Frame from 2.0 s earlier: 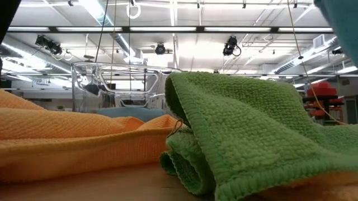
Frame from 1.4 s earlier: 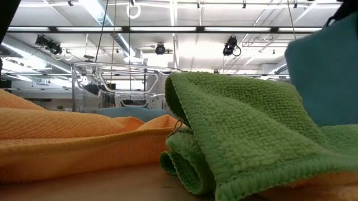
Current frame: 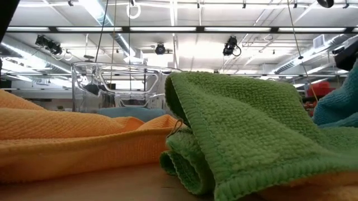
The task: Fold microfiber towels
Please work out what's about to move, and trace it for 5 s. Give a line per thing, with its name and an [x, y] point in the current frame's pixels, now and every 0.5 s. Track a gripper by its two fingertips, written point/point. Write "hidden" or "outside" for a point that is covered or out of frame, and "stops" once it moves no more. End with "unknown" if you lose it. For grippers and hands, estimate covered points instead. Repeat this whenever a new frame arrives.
teal microfiber towel: [341, 105] [340, 113] [339, 116] stops

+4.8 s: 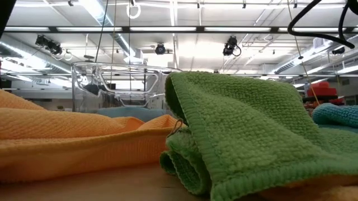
teal microfiber towel: [339, 117] [337, 117] [337, 117] [337, 117] [337, 117] [337, 117] [339, 123] [339, 123] [337, 106] [335, 119] [335, 119]
robot's left gripper: outside outside outside [287, 24]/[295, 13] [320, 39]/[347, 11] [328, 97]/[356, 80] [340, 118]/outside [346, 115]/[348, 114] [331, 89]/[332, 88] [309, 106]/[313, 103] [307, 108]/[313, 104]

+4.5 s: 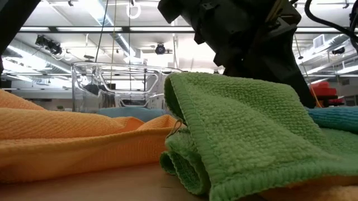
robot's left gripper: [309, 106]/[313, 103] [307, 108]/[313, 104] [308, 107]/[312, 105] [308, 108]/[313, 105] [316, 101]/[323, 96] [318, 97]/[326, 92] [335, 84]/[344, 76] outside outside outside outside
robot's right gripper: outside outside outside outside outside outside outside outside outside outside outside/[357, 11]

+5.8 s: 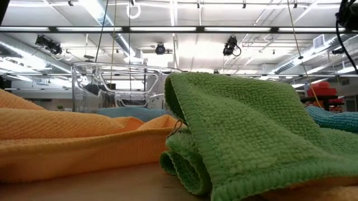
robot's left gripper: outside outside outside outside outside outside outside outside outside outside [132, 9]/[127, 5]

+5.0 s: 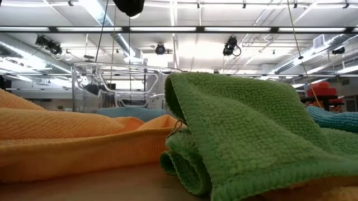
teal microfiber towel: [335, 120] [335, 119] [337, 114] [339, 113] [337, 117] [337, 113] [344, 99] [348, 121] [355, 118] hidden hidden
robot's left gripper: [132, 9]/[127, 5] outside outside outside outside outside outside outside outside outside outside

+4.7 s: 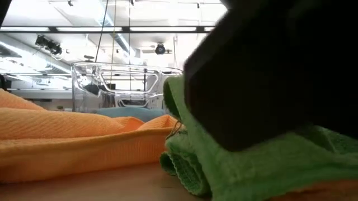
teal microfiber towel: hidden hidden hidden [347, 92] [320, 64] [321, 63] [328, 66] [330, 66] [337, 75] [343, 83] [346, 89]
robot's left gripper: outside outside outside outside [306, 53]/[306, 52] [305, 51]/[306, 49] outside outside outside outside outside

